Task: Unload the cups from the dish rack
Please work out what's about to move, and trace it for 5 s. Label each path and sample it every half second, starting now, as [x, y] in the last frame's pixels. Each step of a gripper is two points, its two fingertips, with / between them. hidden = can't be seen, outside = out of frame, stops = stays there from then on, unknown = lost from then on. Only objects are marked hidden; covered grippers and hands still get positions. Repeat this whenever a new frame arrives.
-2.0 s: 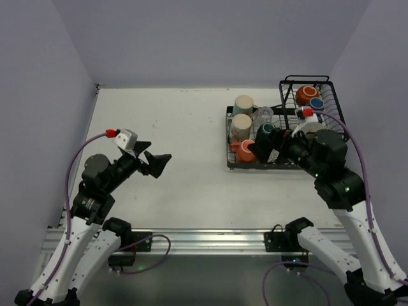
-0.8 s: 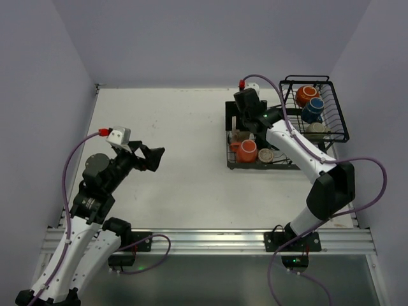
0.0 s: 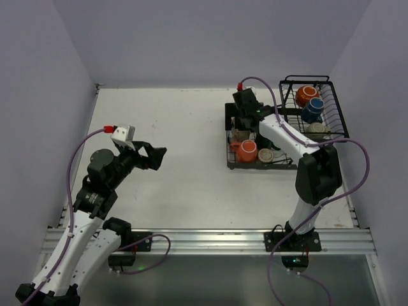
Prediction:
tall cream mug with blue design: [240, 129] [240, 129] [240, 119] [211, 136] [195, 141] [185, 142] [164, 135] [148, 132] [142, 134] stops
robot's left gripper: [144, 142]/[165, 148] [147, 143]/[168, 149] [162, 144]/[178, 151] [178, 152]/[184, 155] [183, 148]/[186, 152] [184, 148]/[184, 148] [166, 120]/[169, 120] [155, 130]/[157, 130] [140, 130]/[153, 131] [134, 114]/[157, 113] [157, 146]/[175, 154]
robot's right gripper: [231, 126]/[253, 125] [232, 124]/[250, 123] [237, 107]/[258, 107] [215, 128]/[230, 129] [198, 134]/[208, 137] [192, 135]/[201, 139] [206, 143]/[220, 144] [213, 158]/[230, 155] [216, 159]/[234, 156] [231, 150]/[254, 148] [239, 153]/[262, 150]

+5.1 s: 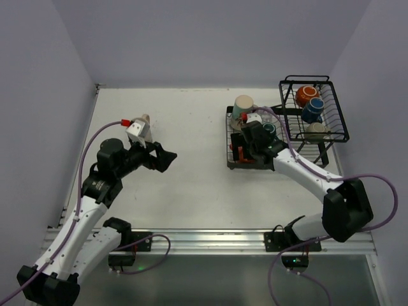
orange mug with white interior: [245, 151] [246, 150] [243, 147] [223, 148] [210, 152] [201, 146] [187, 122] [176, 127] [175, 130] stops
robot's left gripper: [158, 146]/[176, 154] [161, 147]/[178, 156] [174, 151]/[185, 160] [200, 164]/[205, 172] [207, 160]/[210, 164] [202, 158]/[203, 158] [190, 131]/[192, 131] [179, 137]/[180, 137] [174, 134]/[180, 136] [167, 122]/[185, 126] [175, 137]/[192, 148]
robot's right gripper: [237, 153]/[259, 149] [239, 151]/[257, 147] [243, 138]/[261, 137] [218, 148]/[229, 149] [211, 151]/[218, 152] [214, 149]/[221, 151] [223, 146]/[235, 149] [231, 151]/[248, 153] [234, 155]/[252, 156] [235, 143]/[255, 145] [229, 123]/[252, 123]

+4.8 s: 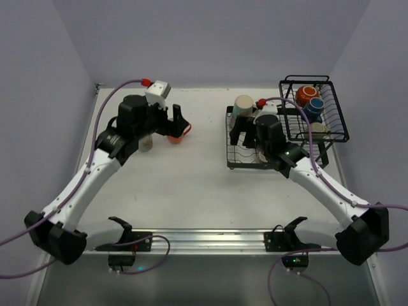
tall cream and teal patterned mug: [242, 113] [242, 113] [242, 113] [242, 113] [242, 113] [242, 111] [229, 125] [216, 138] [208, 134] [202, 131] [197, 128]
robot's left gripper: [169, 117]/[188, 124] [171, 157]/[186, 169] [173, 158]/[188, 171] [174, 158]/[189, 172] [174, 159]/[189, 171] [183, 151]/[197, 162] [197, 147]/[208, 150] [202, 141]/[210, 142] [205, 138]/[206, 139] [195, 147]/[196, 148] [190, 131]/[192, 131]
robot's right gripper: [231, 133]/[254, 134] [229, 106]/[252, 106] [235, 105]/[257, 106] [234, 105]/[255, 107] [234, 106]/[252, 106] [236, 102]/[256, 103] [225, 117]/[242, 122] [220, 128]/[232, 135] [214, 124]/[219, 132] [216, 118]/[219, 127] [217, 118]/[229, 122]

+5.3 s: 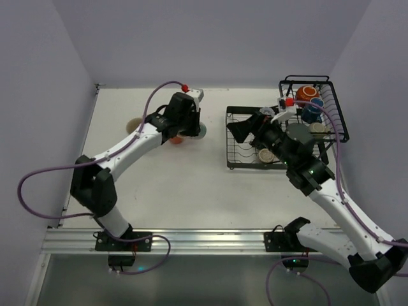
tall cream and teal patterned mug: [193, 127] [206, 124] [209, 124] stops
dark green mug: [266, 136] [266, 136] [266, 136] [266, 136] [266, 136] hidden [266, 136] [266, 136] [262, 135] [255, 134] [249, 132]
robot's left gripper: [197, 129]/[199, 130] [214, 124]/[216, 125] [209, 126]/[217, 131] [203, 117]/[219, 126] [184, 101]/[207, 109] [164, 145]/[183, 157] [170, 154]/[187, 168] [175, 157]/[191, 173] stops
robot's right gripper: [229, 124]/[247, 125] [241, 138]/[260, 137] [244, 138]/[264, 138] [244, 140]/[265, 141] [246, 134]/[271, 136] [249, 127]/[273, 126] [255, 128]/[277, 129] [257, 125]/[278, 132] [257, 126]/[277, 133] [245, 124]/[262, 128] [240, 126]/[257, 128]

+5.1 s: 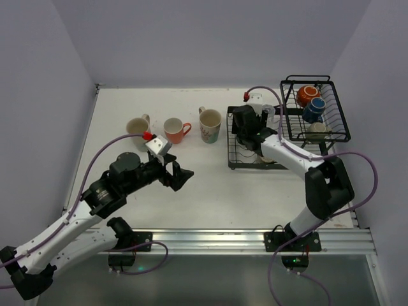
dark green mug: [247, 132] [241, 126] [232, 131] [222, 136] [211, 137] [183, 148] [159, 159] [140, 167] [139, 165] [137, 162] [136, 160]
robot's left gripper: [177, 157]/[193, 172] [194, 158]/[207, 166] [211, 151]/[223, 154] [215, 142]/[223, 145] [214, 142]/[214, 142] [187, 153]/[188, 153] [161, 159]/[161, 159] [149, 166]/[150, 166] [135, 159]/[152, 160] [138, 132]/[160, 135] [153, 146]/[171, 156]
robot's right gripper: [240, 124]/[258, 126] [239, 115]/[258, 117] [235, 123]/[251, 125] [227, 131]/[239, 133] [221, 130]/[229, 134] [225, 130]/[234, 135] [228, 136]/[242, 138] [226, 143]/[242, 144] [225, 146]/[242, 147] [229, 135]/[248, 135] [238, 116]/[261, 120]

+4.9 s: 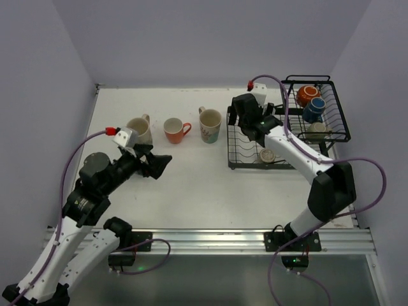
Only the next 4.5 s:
clear drinking glass: hidden hidden hidden hidden hidden hidden [251, 124] [242, 134] [226, 143] [210, 152]
robot's left gripper: [153, 146]/[171, 156] [165, 159]/[180, 175] [166, 162]/[180, 180] [167, 162]/[182, 180] [167, 162]/[181, 180] [166, 162]/[181, 179] [173, 162]/[188, 176] [198, 160]/[211, 167] [208, 158]/[219, 162] [213, 158]/[214, 158]
robot's right gripper: [238, 117]/[261, 120] [248, 110]/[267, 119] [257, 111]/[274, 122] [257, 106]/[274, 116] [260, 108]/[274, 115] [244, 108]/[258, 113] [251, 108]/[268, 115] [237, 132]/[250, 136] [226, 148]/[234, 149] [218, 151]/[223, 152]

